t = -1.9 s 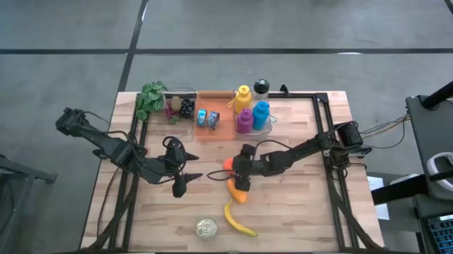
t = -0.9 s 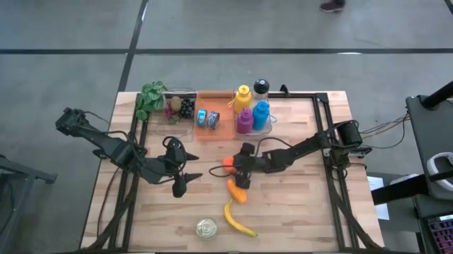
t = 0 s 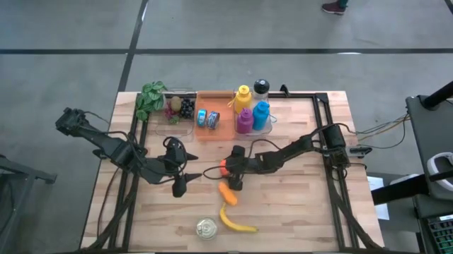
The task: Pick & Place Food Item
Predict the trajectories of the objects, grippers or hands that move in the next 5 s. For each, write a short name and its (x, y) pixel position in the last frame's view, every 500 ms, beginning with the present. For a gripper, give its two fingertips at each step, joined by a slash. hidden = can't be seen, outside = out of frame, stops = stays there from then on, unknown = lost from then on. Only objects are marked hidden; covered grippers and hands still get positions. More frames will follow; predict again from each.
round orange fruit: (226, 168) (226, 168) (226, 168) (225, 167) (225, 166) (224, 164) (224, 164) (224, 163) (223, 163) (223, 161) (224, 159)
robot's right gripper: (222, 176)/(224, 160) (221, 174)/(223, 161) (220, 175)/(222, 163) (220, 174)/(221, 162) (218, 171)/(220, 158) (218, 171)/(220, 158) (218, 171)/(220, 158) (217, 171)/(219, 157) (217, 170)/(219, 157) (216, 168)/(218, 155) (217, 165)/(218, 150)

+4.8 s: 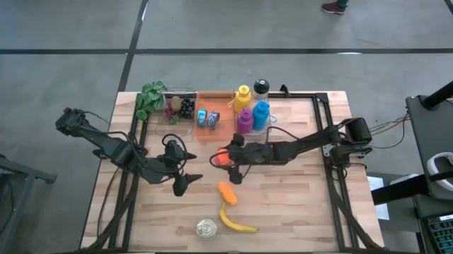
robot's left gripper: (197, 157)/(203, 176) (198, 156)/(205, 172) (205, 157)/(216, 163) (213, 157)/(224, 161) (214, 157)/(225, 161) (219, 158)/(230, 162) (220, 156)/(230, 160) stops
robot's right gripper: (216, 165)/(218, 151) (218, 167)/(219, 152) (217, 168)/(218, 152) (218, 169)/(218, 153) (217, 169)/(217, 153) (216, 168)/(217, 152) (216, 168)/(217, 152) (216, 168)/(217, 152) (216, 170)/(217, 150) (222, 171)/(222, 151) (235, 171)/(234, 151)

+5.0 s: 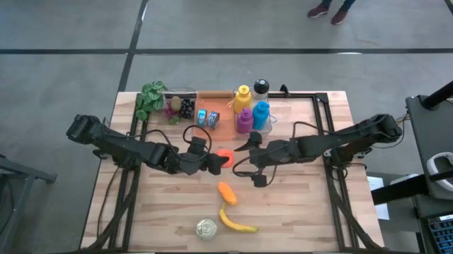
round orange fruit: (224, 158) (215, 148) (198, 137) (184, 127) (174, 120) (170, 116) (171, 117) (170, 120) (169, 126) stops
robot's left gripper: (221, 156)/(228, 158) (216, 148)/(223, 150) (195, 134)/(202, 134) (173, 126)/(183, 125) (160, 116)/(171, 115) (162, 115)/(173, 115) (164, 114)/(174, 116) (162, 117)/(172, 119) (163, 125)/(173, 126) stops
robot's right gripper: (235, 171)/(234, 151) (251, 171)/(249, 151) (255, 171)/(253, 151) (254, 165)/(253, 145) (251, 150)/(254, 132) (251, 143)/(255, 125) (250, 137)/(254, 119) stops

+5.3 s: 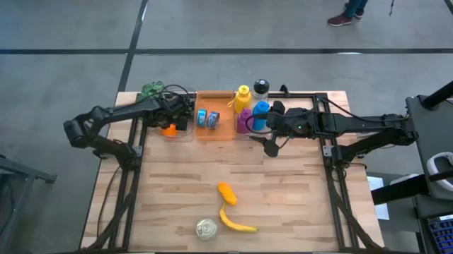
robot's left gripper: (160, 124)/(176, 126) (159, 119)/(175, 120) (174, 124)/(186, 128) (202, 151)/(206, 165) (214, 170)/(214, 187) (216, 182)/(209, 199) (226, 187)/(218, 203) (230, 189)/(222, 204) (231, 186)/(223, 201) stops
robot's right gripper: (250, 137)/(254, 118) (250, 137)/(254, 118) (250, 137)/(254, 119) (252, 146)/(253, 128) (261, 169)/(259, 150) stops

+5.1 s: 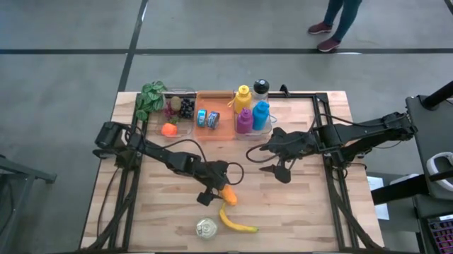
oblong yellow-orange mango: (227, 193) (228, 193) (228, 193) (228, 193) (227, 188) (217, 167) (202, 147) (192, 135) (179, 119) (180, 123) (181, 125)
robot's left gripper: (229, 185)/(222, 199) (229, 187)/(223, 201) (229, 187)/(223, 200) (228, 190)/(225, 197) (227, 185)/(225, 193) (216, 165)/(216, 173) (199, 146)/(203, 152) (186, 138)/(193, 141) (173, 124)/(180, 125) (177, 117)/(184, 118) (177, 118)/(185, 119)

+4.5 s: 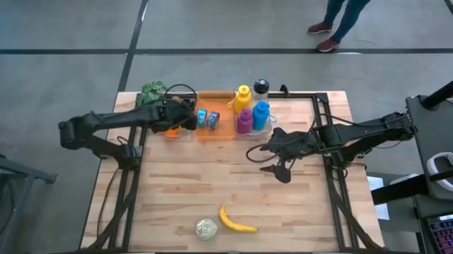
robot's left gripper: (177, 117)/(184, 118) (177, 118)/(185, 119) (175, 117)/(188, 119) (174, 110)/(189, 114) (176, 111)/(188, 119) (186, 134)/(194, 147) (201, 163)/(200, 181) (213, 187)/(208, 205) (225, 200)/(220, 216) (234, 215)/(227, 230) (231, 215)/(225, 229)

